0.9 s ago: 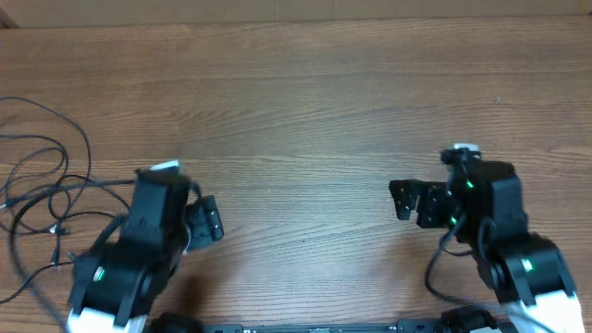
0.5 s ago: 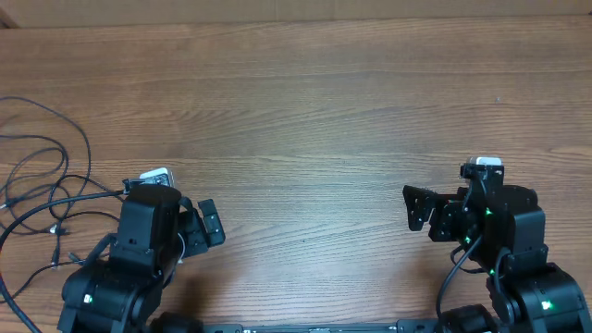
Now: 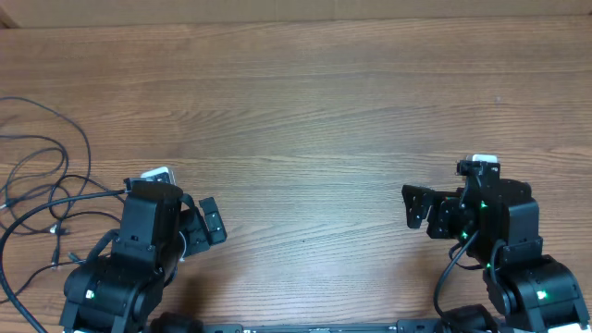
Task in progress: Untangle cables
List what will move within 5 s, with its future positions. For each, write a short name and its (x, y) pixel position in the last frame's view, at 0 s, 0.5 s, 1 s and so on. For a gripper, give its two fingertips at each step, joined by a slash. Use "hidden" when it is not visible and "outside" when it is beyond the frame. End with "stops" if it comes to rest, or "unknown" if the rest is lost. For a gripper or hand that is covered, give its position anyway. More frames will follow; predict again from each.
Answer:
robot's left gripper: (160, 224)/(210, 206) (160, 224)/(210, 206) (160, 224)/(210, 206) (160, 224)/(211, 207) (161, 224)/(211, 207) (161, 224)/(211, 207) (161, 224)/(211, 207) (161, 224)/(211, 207) (161, 224)/(211, 207) (160, 223)/(210, 205) (175, 188)/(220, 177)
robot's right gripper: (407, 190)/(455, 191) (407, 190)/(455, 191) (427, 194)/(480, 193) (428, 191)/(478, 185) (421, 183)/(470, 175) (423, 183)/(470, 178) (411, 191)/(457, 184) (404, 195)/(452, 182) stops

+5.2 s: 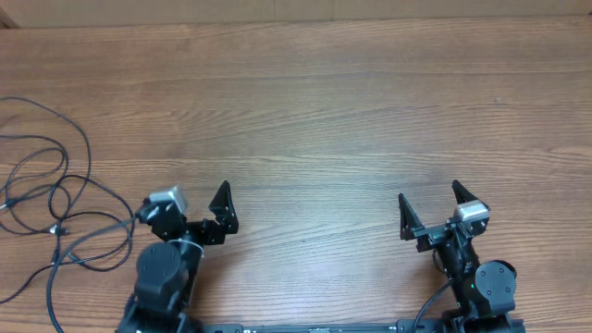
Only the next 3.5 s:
robot's left gripper: (178, 190)/(221, 182) (167, 184)/(216, 186) (188, 191)/(236, 204) stops

